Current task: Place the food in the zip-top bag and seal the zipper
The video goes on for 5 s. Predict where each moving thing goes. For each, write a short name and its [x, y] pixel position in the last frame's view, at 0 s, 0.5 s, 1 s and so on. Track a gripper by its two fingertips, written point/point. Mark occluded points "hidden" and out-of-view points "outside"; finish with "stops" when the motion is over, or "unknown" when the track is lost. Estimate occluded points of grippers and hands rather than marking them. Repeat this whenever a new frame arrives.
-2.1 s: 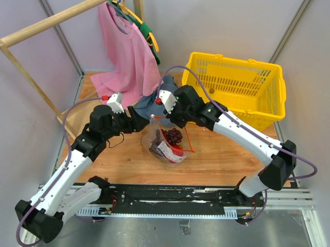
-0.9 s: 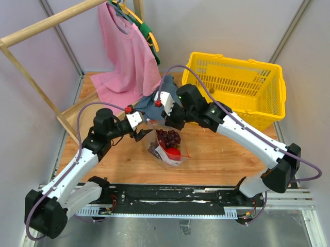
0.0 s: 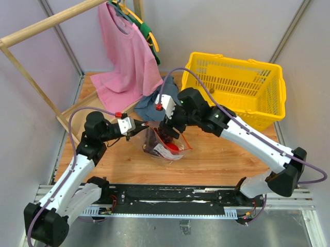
clear zip-top bag with orange zipper: [164, 142] [159, 142] [156, 141] [155, 141] [157, 141] [169, 143] [178, 144] stops
dark purple grape bunch: [163, 136] [160, 133] [157, 131] [156, 132] [158, 132] [169, 134] [178, 135] stops
red apple: [172, 149] [167, 149] [164, 148] [164, 146] [168, 144] [181, 145] [192, 146] stops
robot's left gripper: [148, 124]/[149, 126] [147, 125]/[147, 126] [146, 126]/[147, 127] [146, 126]/[147, 127] [146, 127]/[146, 128] [149, 131]/[150, 132] [151, 135]/[154, 140] [147, 130]/[154, 138] [151, 130]/[156, 137] [156, 132]/[158, 137] [158, 136]/[159, 137]
robot's right gripper: [164, 133]/[169, 119] [166, 139]/[174, 120] [167, 143]/[175, 124] [180, 146]/[188, 132] [179, 140]/[179, 140] [196, 126]/[196, 126] [203, 129]/[204, 129] [203, 130]/[203, 129] stops

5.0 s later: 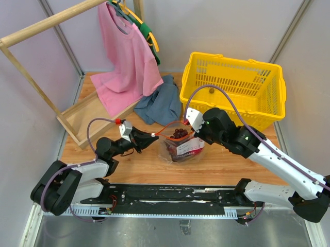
clear zip-top bag with orange zipper: [180, 144] [179, 145] [177, 147] [176, 145] [176, 145] [176, 145] [176, 148] [176, 149] [175, 149] [170, 145] [168, 141]
dark purple grape bunch: [179, 135] [178, 139] [177, 143] [175, 143] [175, 143] [175, 144] [174, 145] [175, 145] [174, 145] [168, 140] [165, 136]
red apple: [193, 146] [191, 144] [189, 142] [185, 137] [185, 137] [188, 141] [189, 148] [189, 150] [188, 150] [183, 147] [180, 142]
robot's left gripper: [159, 136]/[159, 137] [158, 137]/[158, 137] [158, 138]/[158, 139] [159, 140]/[159, 141] [159, 141]/[160, 142] [158, 139]/[158, 139] [156, 134]/[156, 134] [157, 128]/[161, 138] [162, 136]/[162, 136] [153, 129]/[153, 129] [149, 126]/[149, 126]
robot's right gripper: [201, 131]/[201, 130] [187, 138]/[191, 126] [162, 145]/[159, 129] [153, 143]/[150, 135] [153, 141]/[153, 140] [161, 138]/[161, 137] [172, 133]/[172, 132] [170, 135]/[170, 134] [172, 135]/[172, 134] [187, 131]/[187, 131] [198, 126]/[198, 125]

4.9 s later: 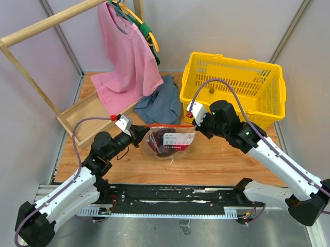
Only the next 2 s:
clear zip-top bag with orange zipper: [168, 142] [169, 139] [168, 138] [164, 132] [157, 130]
dark purple grape bunch: [165, 137] [166, 134] [165, 133] [161, 134] [155, 132]
red apple: [180, 142] [181, 139] [179, 138] [169, 122] [160, 116]
robot's left gripper: [149, 127]/[149, 127] [150, 123]/[150, 124] [151, 125]/[152, 125] [140, 124]/[149, 126] [115, 118]/[131, 119]
robot's right gripper: [198, 126]/[198, 126] [197, 123]/[198, 123] [193, 124]/[194, 123] [199, 118]/[214, 108] [230, 118]/[255, 113]

